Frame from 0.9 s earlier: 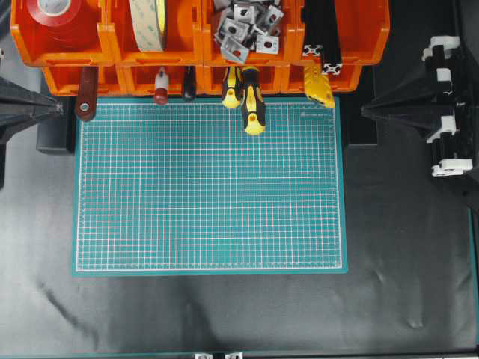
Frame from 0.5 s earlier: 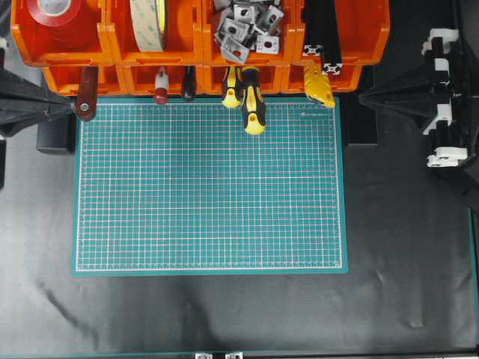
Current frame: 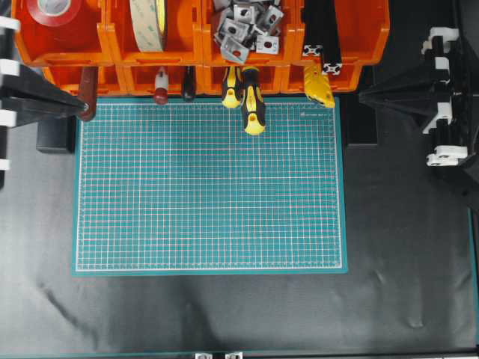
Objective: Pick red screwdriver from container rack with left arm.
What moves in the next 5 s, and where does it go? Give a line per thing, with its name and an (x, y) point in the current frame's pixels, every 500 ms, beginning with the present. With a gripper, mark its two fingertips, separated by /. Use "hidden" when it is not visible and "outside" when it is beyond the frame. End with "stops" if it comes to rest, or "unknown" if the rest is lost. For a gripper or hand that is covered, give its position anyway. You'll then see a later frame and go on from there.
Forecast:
red screwdriver: (162, 63) (162, 63) (162, 63) (162, 63) (162, 63) (162, 63) (162, 63) (162, 61) (164, 64) (164, 96) (154, 164)
robot's left gripper: (85, 103)/(85, 109) (86, 117)/(85, 124) (119, 120)/(120, 125) (168, 117)/(169, 122) (171, 115)/(171, 120) (166, 85)/(168, 127) (165, 70)/(167, 118) (165, 67)/(167, 114) (167, 85)/(168, 105) (160, 113)/(162, 131) (134, 205)/(134, 223)
robot's right gripper: (363, 101)/(363, 92) (364, 101)/(364, 92) (367, 99)/(367, 91) (377, 100)/(377, 91) (385, 118)/(384, 109) (386, 127)/(385, 118) (387, 127)/(386, 119) (388, 128)/(387, 119) (389, 128)/(388, 119) (390, 128)/(389, 119) (398, 127)/(396, 118)

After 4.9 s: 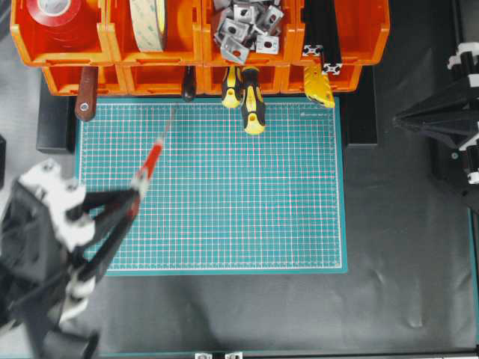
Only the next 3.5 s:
red screwdriver: (150, 164) (173, 167) (195, 170) (218, 173) (228, 179) (239, 187) (248, 192) (247, 192)
robot's left gripper: (134, 187)/(134, 206) (163, 258)/(158, 273) (197, 196)/(191, 211) (211, 187)/(205, 202) (214, 193)/(208, 208) (220, 185)/(203, 230) (180, 151)/(179, 211) (46, 84)/(48, 155)
robot's right gripper: (398, 125)/(397, 116) (406, 126)/(405, 118) (410, 124)/(409, 116) (411, 120)/(409, 112) (411, 116)/(410, 108) (416, 114)/(415, 106) stops

